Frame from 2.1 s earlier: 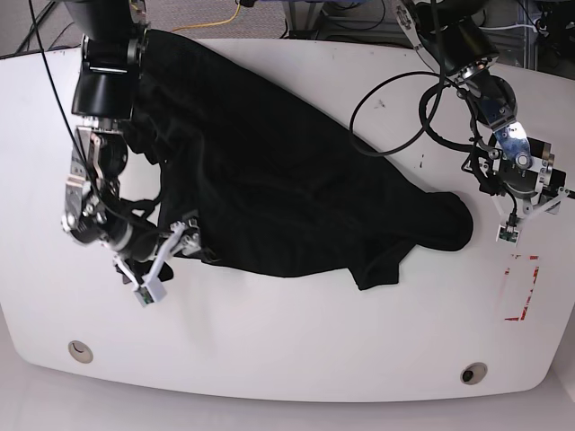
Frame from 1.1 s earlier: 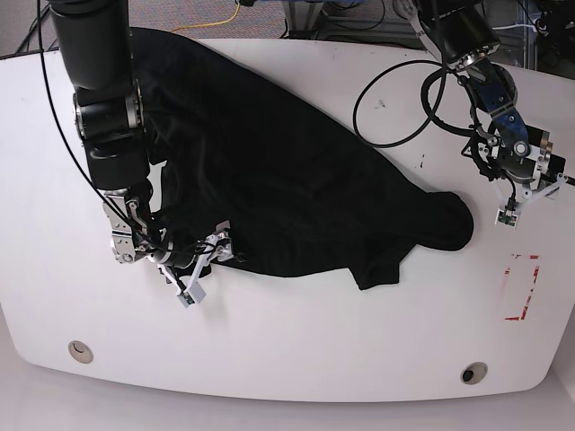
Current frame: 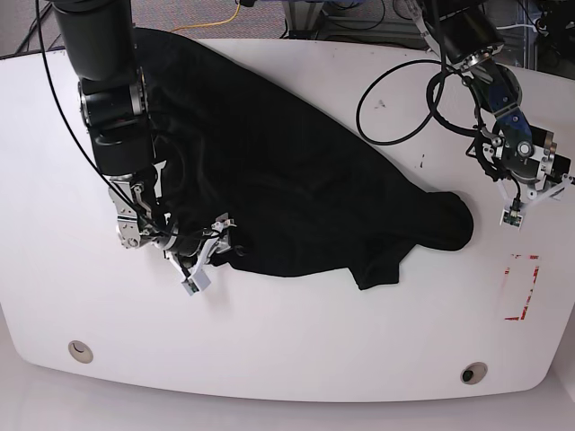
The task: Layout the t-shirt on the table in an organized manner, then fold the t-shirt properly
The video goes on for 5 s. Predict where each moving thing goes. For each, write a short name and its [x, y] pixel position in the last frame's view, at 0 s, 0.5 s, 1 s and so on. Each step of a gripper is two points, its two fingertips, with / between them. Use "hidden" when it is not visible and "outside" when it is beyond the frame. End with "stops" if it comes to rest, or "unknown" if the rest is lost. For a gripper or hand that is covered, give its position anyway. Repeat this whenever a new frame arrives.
black t-shirt: [268, 172] [268, 170] [267, 167] [255, 162] [243, 157] [231, 154] [221, 154] stops
robot's left gripper: [540, 188]/[512, 178] [508, 183]/[480, 175] [484, 176]/[456, 172] [469, 185]/[443, 186] [453, 196]/[427, 195] [448, 200]/[422, 197] [426, 208]/[399, 201] [362, 215]/[339, 205] [308, 208]/[287, 196] [300, 205]/[279, 193] [303, 201]/[281, 193]
robot's right gripper: [249, 246]/[227, 253] [244, 232]/[243, 232] [245, 226]/[244, 227] [246, 225]/[245, 225] [209, 205]/[208, 206] [158, 190]/[157, 191] [161, 201]/[139, 207] [172, 217]/[129, 233] [185, 214]/[142, 233] stops

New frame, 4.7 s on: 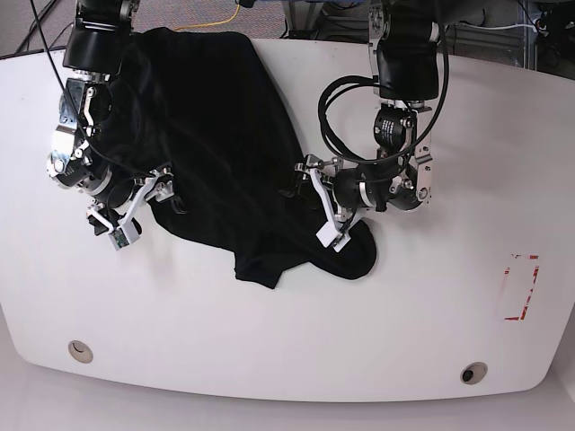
black t-shirt: [221, 154] [221, 154] [219, 152] [231, 155] [262, 164] [279, 170] [290, 175] stops
robot's left gripper: [302, 205]/[281, 195] [302, 200]/[281, 193] [276, 184]/[271, 181] [301, 200]/[299, 199] [321, 260]/[319, 259] [334, 277]/[332, 275] [361, 267]/[353, 255] [386, 287]/[367, 260] [440, 282]/[415, 260] [493, 266]/[465, 252] [495, 233]/[467, 222]
robot's right gripper: [185, 214]/[142, 233] [188, 210]/[145, 229] [188, 211]/[145, 229] [187, 211]/[144, 229] [192, 205]/[147, 229] [193, 199]/[148, 225] [206, 209]/[163, 230] [215, 237]/[175, 251] [231, 230]/[193, 244] [249, 220]/[212, 235] [228, 224]/[227, 225]

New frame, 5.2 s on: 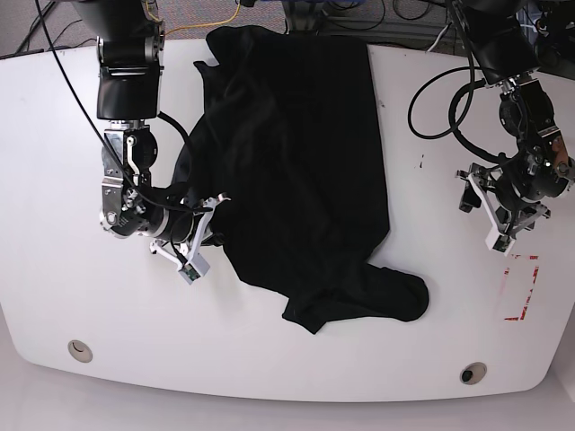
black t-shirt: [293, 177] [283, 175] [274, 174] [266, 172] [266, 172] [266, 172] [266, 172] [266, 172] [266, 172] [264, 172] [267, 176]
robot's left gripper: [489, 225]/[462, 213] [466, 235]/[438, 227] [422, 253]/[398, 253] [402, 293]/[380, 296] [407, 291]/[384, 296] [400, 261]/[377, 261] [412, 231]/[386, 226] [390, 210]/[365, 203] [351, 206]/[327, 197] [320, 204]/[318, 203] [330, 211]/[329, 210]
robot's right gripper: [226, 238]/[226, 238] [209, 253]/[208, 254] [210, 242]/[209, 243] [211, 237]/[211, 237] [211, 237]/[210, 238] [211, 237]/[210, 238] [211, 237]/[210, 237] [212, 237]/[211, 238] [212, 237]/[211, 238] [211, 237]/[210, 238] [208, 241]/[207, 241]

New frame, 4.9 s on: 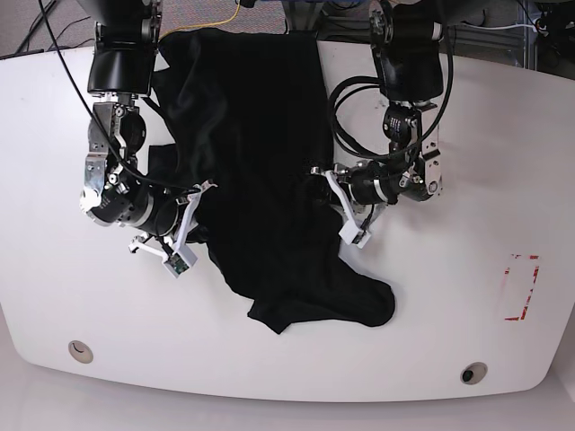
black t-shirt: [261, 171] [290, 193] [365, 236] [447, 279] [471, 308] [399, 342] [317, 368] [355, 319] [373, 268] [384, 250] [405, 226]
robot's left gripper: [319, 205]/[318, 205] [382, 274]/[381, 273] [442, 346]/[441, 345] [463, 400]/[461, 400] [463, 412]/[462, 411] outside outside outside [392, 257]/[391, 256] [445, 228]/[445, 227] [484, 184]/[483, 184]
robot's right gripper: [209, 238]/[209, 239] [168, 284]/[167, 285] [131, 326]/[130, 327] [126, 357]/[125, 358] [147, 341]/[146, 341] [145, 337]/[144, 338] [136, 319]/[135, 319] [117, 303]/[117, 304] [144, 290]/[143, 290] [198, 260]/[157, 277] [246, 241]/[204, 258]

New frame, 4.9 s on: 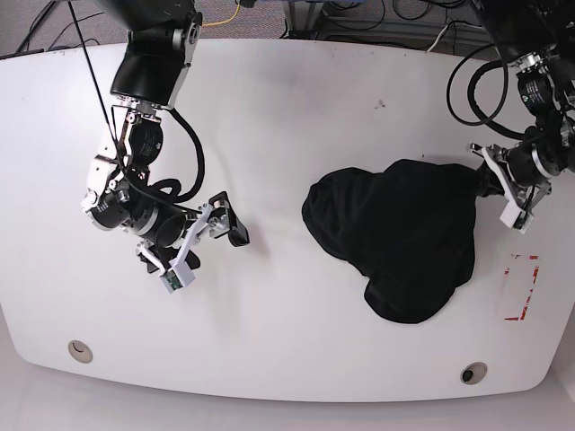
black t-shirt: [402, 231] [421, 207] [429, 198] [429, 198] [429, 198] [429, 198] [420, 202] [355, 230] [298, 276] [274, 339] [159, 348]
robot's left gripper: [474, 192]/[473, 192] [496, 160]/[495, 160] [495, 154]/[494, 153] [495, 154]/[494, 154] [495, 154]/[494, 153] [494, 154]/[493, 153] [484, 162]/[483, 162] [433, 234]/[432, 233] [382, 336]/[381, 335] outside outside
robot's right gripper: [242, 245]/[198, 264] [285, 216]/[247, 234] [333, 198]/[297, 219] [344, 179]/[310, 198] [361, 171]/[328, 190] [353, 179]/[344, 184] [338, 188]/[337, 189] [273, 224]/[272, 225] [194, 305]/[193, 305] [139, 394]/[138, 395] outside

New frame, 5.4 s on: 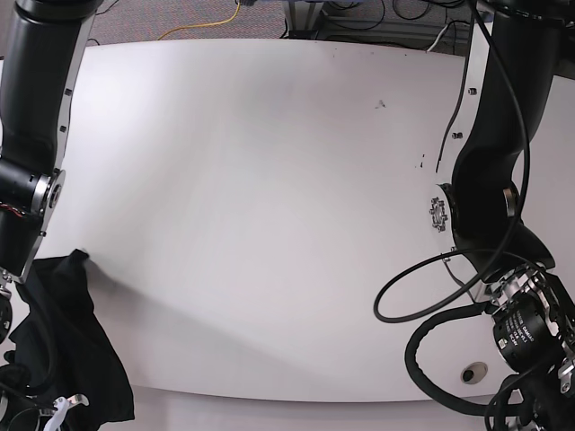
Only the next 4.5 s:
black t-shirt: [67, 355] [130, 350] [245, 352] [275, 313] [281, 274] [273, 272] stops
robot's left gripper: outside outside outside [439, 412]/[438, 412] [429, 374]/[428, 373] [418, 318]/[418, 317] [433, 268]/[432, 268] [437, 262]/[436, 261] [429, 258]/[428, 258] [429, 257]/[428, 257]
robot's right gripper: outside outside outside [203, 364]/[202, 364] [235, 236]/[229, 243] [271, 155]/[239, 201] [228, 225]/[186, 265] [226, 270]/[188, 290] [260, 275]/[225, 291] [275, 262]/[242, 274]

